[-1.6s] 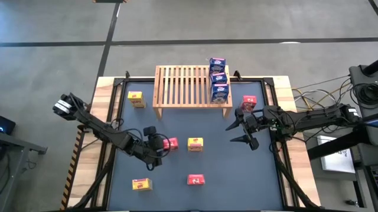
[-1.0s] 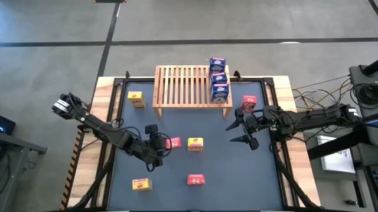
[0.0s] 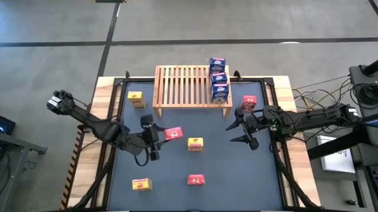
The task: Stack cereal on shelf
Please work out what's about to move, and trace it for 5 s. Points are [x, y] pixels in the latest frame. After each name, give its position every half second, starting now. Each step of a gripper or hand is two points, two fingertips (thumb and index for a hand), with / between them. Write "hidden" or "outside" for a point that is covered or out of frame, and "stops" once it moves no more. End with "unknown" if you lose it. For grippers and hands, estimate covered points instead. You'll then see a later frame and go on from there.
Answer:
red cereal box: [173, 134] [174, 127] [175, 121] [177, 118] [177, 112] [177, 97] [177, 82] [182, 70] [190, 66] stops
human hand: outside outside outside outside outside outside outside outside [162, 200]/[161, 194] [167, 191]/[167, 185] [167, 191]/[168, 184]
robot's left gripper: [169, 130]/[171, 138] [169, 122]/[171, 131] [171, 116]/[173, 125] [172, 114]/[174, 122] [174, 112]/[176, 120] [177, 109]/[178, 117] [176, 88]/[177, 95] [176, 68]/[177, 75] [190, 59]/[189, 66] stops
robot's right gripper: [230, 140]/[226, 131] [230, 140]/[226, 131] [230, 140]/[226, 131] [230, 140]/[226, 131] [230, 140]/[226, 131] [230, 140]/[226, 131] [230, 140]/[226, 131] [227, 133]/[225, 123] stops

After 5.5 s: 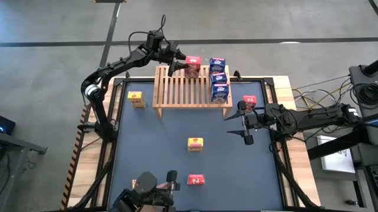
human hand: [167, 190]/[168, 184] [164, 188]/[164, 182] [145, 204]/[144, 198] outside outside outside outside outside outside outside outside
robot's left gripper: [190, 60]/[189, 66] [188, 56]/[188, 66] [175, 56]/[175, 67] [167, 77]/[168, 88] [171, 102]/[172, 115] [178, 119]/[179, 132] [189, 130]/[189, 144] [189, 133]/[189, 147] [192, 135]/[191, 149] stops
robot's right gripper: [226, 131]/[224, 121] [226, 131]/[224, 121] [226, 131]/[224, 121] [226, 129]/[225, 118] [226, 130]/[224, 120] [228, 138]/[225, 128] [229, 142]/[226, 133] stops

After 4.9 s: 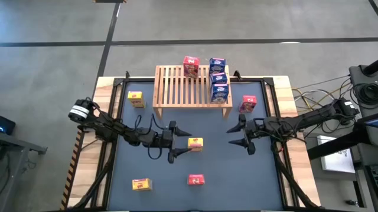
robot's left gripper: [192, 136]/[191, 149] [194, 140]/[193, 153] [193, 158]/[193, 173] [194, 168]/[194, 181] [195, 168]/[195, 181] [196, 171]/[196, 188] [196, 173]/[197, 189] [196, 173]/[197, 189] [193, 172]/[195, 188] [189, 172]/[191, 187] [191, 171]/[193, 185]

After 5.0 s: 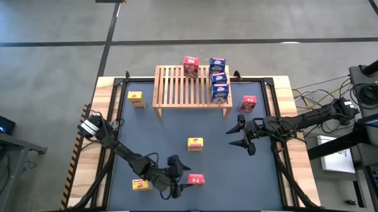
red cereal box: [196, 179] [196, 180] [196, 174] [195, 154] [193, 110] [191, 90] [191, 79] [194, 81] stops
robot's left gripper: [191, 171]/[193, 185] [194, 176]/[195, 186] [195, 177]/[196, 184] [192, 150]/[193, 157] [192, 106]/[192, 112] [190, 87]/[191, 93] [191, 77]/[192, 83] [196, 78]/[196, 84] [193, 80]/[194, 85] stops

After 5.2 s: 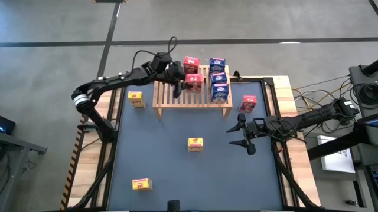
robot's left gripper: [192, 81]/[192, 86] [191, 80]/[192, 87] [187, 78]/[188, 86] [171, 77]/[173, 85] [166, 100]/[168, 108] [170, 118]/[170, 127] [180, 133]/[182, 143] stops
robot's right gripper: [229, 142]/[226, 133] [229, 142]/[226, 133] [229, 142]/[226, 133] [229, 142]/[226, 133] [229, 141]/[226, 132] [229, 141]/[227, 132] [227, 136]/[226, 126] [230, 136]/[229, 126] [234, 136]/[232, 127] [236, 141]/[234, 131] [238, 140]/[236, 131]

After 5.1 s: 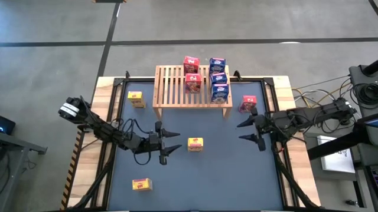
robot's right gripper: [239, 137]/[237, 128] [244, 135]/[244, 126] [247, 132]/[248, 123] [249, 122]/[252, 112] [248, 114]/[254, 102] [247, 109]/[252, 97] [247, 102]/[252, 90] [245, 105]/[249, 94] [245, 103]/[249, 95] [247, 104]/[250, 97] [248, 104]/[251, 98]

